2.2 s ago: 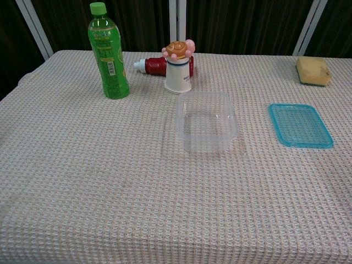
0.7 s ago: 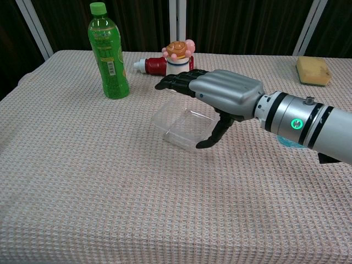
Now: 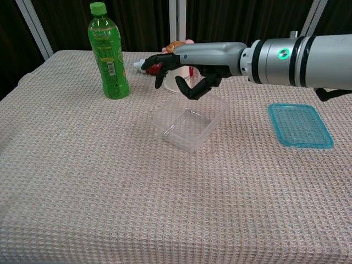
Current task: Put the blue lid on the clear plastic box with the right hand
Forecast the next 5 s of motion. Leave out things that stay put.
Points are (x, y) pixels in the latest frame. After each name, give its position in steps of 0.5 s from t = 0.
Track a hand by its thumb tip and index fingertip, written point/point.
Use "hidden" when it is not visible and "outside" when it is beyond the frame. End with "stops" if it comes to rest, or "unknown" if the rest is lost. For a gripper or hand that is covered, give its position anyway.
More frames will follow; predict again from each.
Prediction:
clear plastic box: (190, 120) (192, 121) (205, 125) (216, 132) stops
blue plastic lid: (300, 125) (300, 125) (300, 125) (300, 125) (300, 125) (300, 125) (300, 125) (310, 123) (321, 120) (328, 118) (325, 120)
right robot hand: (177, 78)/(142, 68) (181, 74)/(151, 73) (217, 82)/(185, 81) (254, 91)/(221, 84) (274, 122)/(248, 84) (311, 143)/(281, 89) (297, 142)/(271, 87) (302, 139)/(281, 86) (321, 132)/(303, 86) (333, 108)/(313, 86) (332, 103)/(312, 87)

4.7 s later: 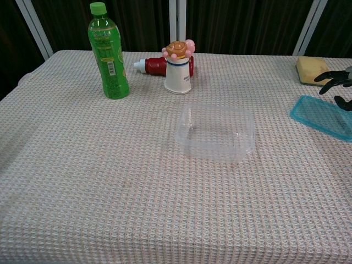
clear plastic box: (216, 132) (216, 132) (216, 132) (216, 132) (216, 132) (216, 132) (216, 132) (216, 132) (216, 132) (216, 132) (219, 124)
blue plastic lid: (328, 118) (323, 122) (317, 134) (317, 134) (316, 133) (320, 123) (313, 109) (244, 110) (192, 139) (211, 173) (236, 160)
right robot hand: (335, 97)/(315, 80) (330, 107)/(309, 91) (315, 124)/(291, 91) (333, 160)/(299, 107) (327, 159)/(293, 108) (330, 148)/(299, 95) (321, 135)/(291, 77) (255, 139)/(222, 75) (213, 176)/(169, 102) (236, 209)/(183, 138) (260, 193)/(208, 130)

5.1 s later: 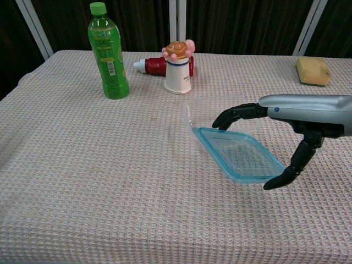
clear plastic box: (219, 122) (219, 122) (219, 122) (219, 122) (220, 122) (221, 123) (223, 124) (225, 125) (227, 126) stops
blue plastic lid: (240, 155) (247, 107) (228, 105) (217, 112) (219, 114) (220, 115) (225, 117) (230, 118) (235, 118) (235, 120) (235, 122)
right robot hand: (265, 188)/(213, 126) (269, 134)/(219, 80) (243, 128)/(203, 85) (229, 135)/(193, 94) (229, 137)/(194, 94) (230, 138)/(195, 91) (234, 140)/(199, 90) (239, 141)/(204, 91) (244, 143)/(208, 91) (245, 145)/(209, 92) (249, 146)/(211, 92)

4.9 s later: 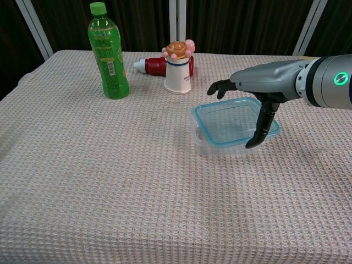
right robot hand: (246, 147)/(208, 94) (262, 141)/(226, 87) (269, 142)/(235, 89) (275, 143)/(241, 89) (253, 147)/(211, 86) (229, 152)/(189, 97) (218, 150)/(179, 96) (233, 142)/(196, 85) (238, 124)/(207, 70) (232, 123)/(204, 72) (233, 128)/(205, 78)

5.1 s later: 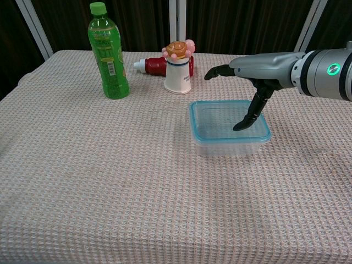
right robot hand: (234, 129)/(205, 79) (240, 130)/(212, 79) (237, 116)/(213, 74) (224, 75)/(220, 85) (229, 67)/(224, 82) (228, 78)/(222, 92) (223, 78)/(217, 92) (190, 85)/(185, 102) (179, 95)/(175, 113) (185, 90)/(180, 108) (188, 111)/(184, 132)

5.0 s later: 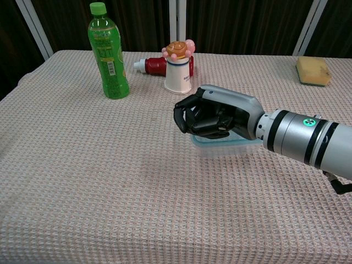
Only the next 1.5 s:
right robot hand: (188, 111)/(184, 132) (188, 116)/(184, 137) (202, 87)/(197, 108) (284, 94)/(277, 75)

